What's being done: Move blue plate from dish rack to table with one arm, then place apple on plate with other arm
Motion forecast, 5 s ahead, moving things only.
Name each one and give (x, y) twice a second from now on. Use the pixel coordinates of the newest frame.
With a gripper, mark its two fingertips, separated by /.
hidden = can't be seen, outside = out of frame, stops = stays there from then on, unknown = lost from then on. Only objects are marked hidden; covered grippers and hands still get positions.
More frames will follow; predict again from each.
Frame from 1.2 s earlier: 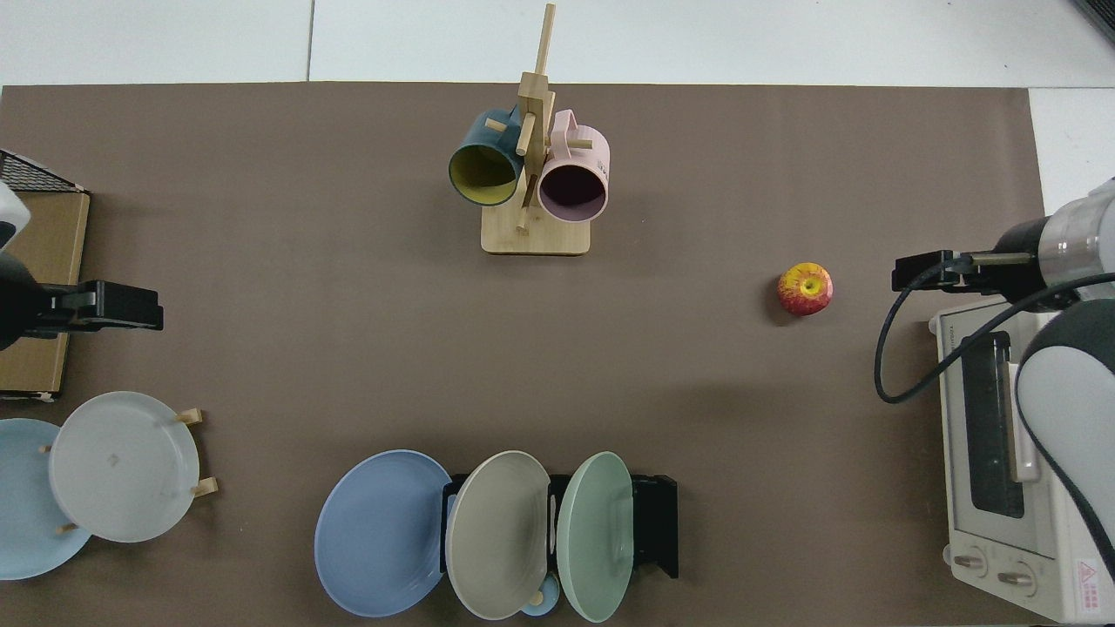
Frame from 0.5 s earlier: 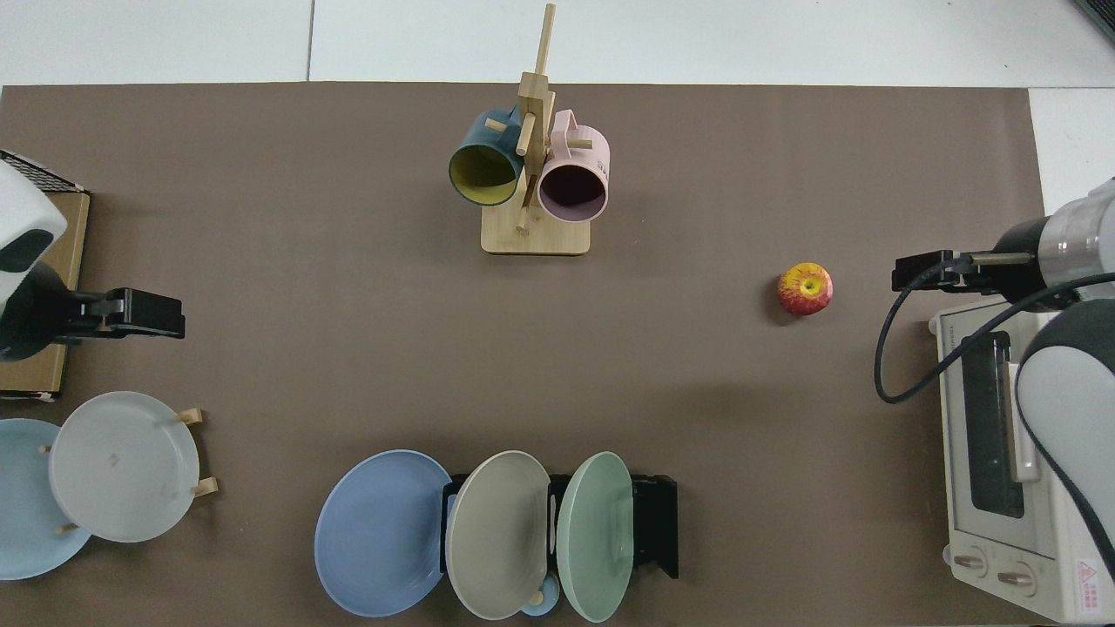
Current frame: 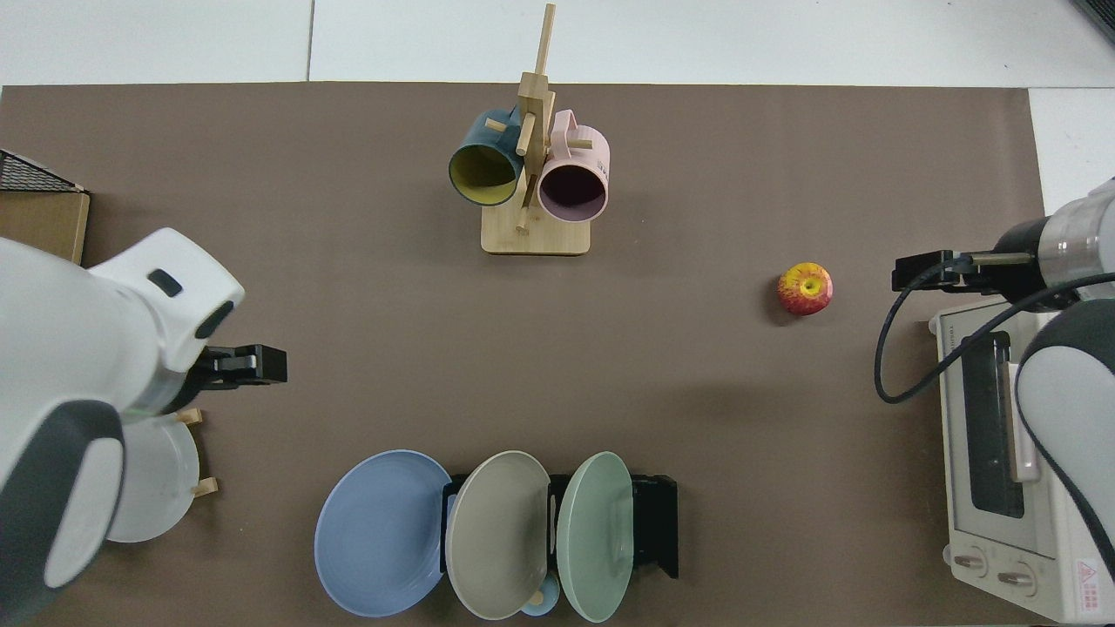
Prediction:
blue plate: (383, 533) (383, 533) (383, 533) (383, 533) (385, 520) (379, 492) (372, 383) (433, 319) (507, 310) (549, 357) (547, 361)
red and yellow apple: (805, 289) (805, 289) (805, 289) (805, 289) (805, 289) (805, 289) (805, 289) hidden hidden hidden (876, 264)
left gripper: (286, 361)/(286, 376) (361, 464)/(358, 480) (377, 490)/(371, 505) (388, 509)/(382, 520) (386, 505)/(381, 515) (364, 486)/(360, 497) (351, 367)/(351, 381) (398, 300)/(399, 313) (465, 293)/(468, 304) (517, 343)/(518, 353) (510, 347)/(512, 358)
right gripper: (894, 272)/(894, 286) (894, 272)/(894, 286) (894, 272)/(894, 286) (894, 272)/(894, 286) (894, 272)/(894, 286) (862, 250)/(864, 271) (810, 251)/(817, 290) (802, 261)/(810, 304) (804, 262)/(814, 306) (823, 247)/(834, 295) (862, 236)/(874, 288)

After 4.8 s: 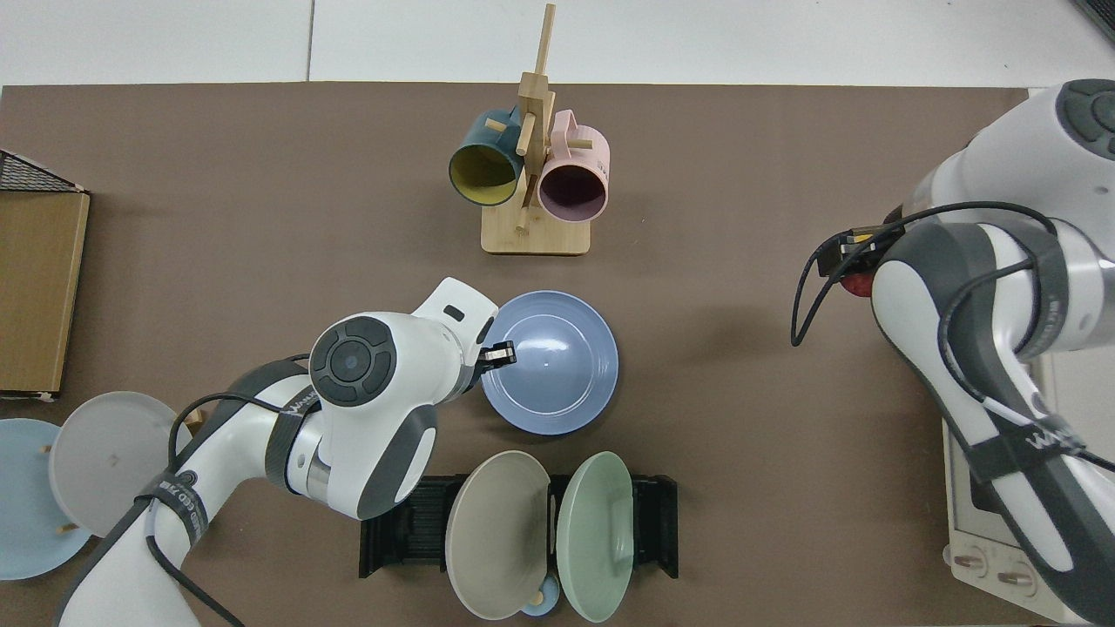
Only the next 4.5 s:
red and yellow apple: (868, 265) (891, 279) (864, 310) (791, 312) hidden hidden hidden (561, 357) stops
left gripper: (512, 348)/(514, 359) (493, 334)/(495, 347) (418, 309)/(419, 326) (297, 306)/(296, 324) (186, 318)/(185, 333) stops
right gripper: (854, 237)/(866, 289) (878, 253)/(888, 302) (854, 288)/(858, 330) (732, 299)/(734, 342) (590, 324)/(591, 369) (557, 332)/(557, 379) (571, 313)/(572, 361) (626, 264)/(629, 305) (794, 215)/(799, 249) (899, 258)/(901, 275)

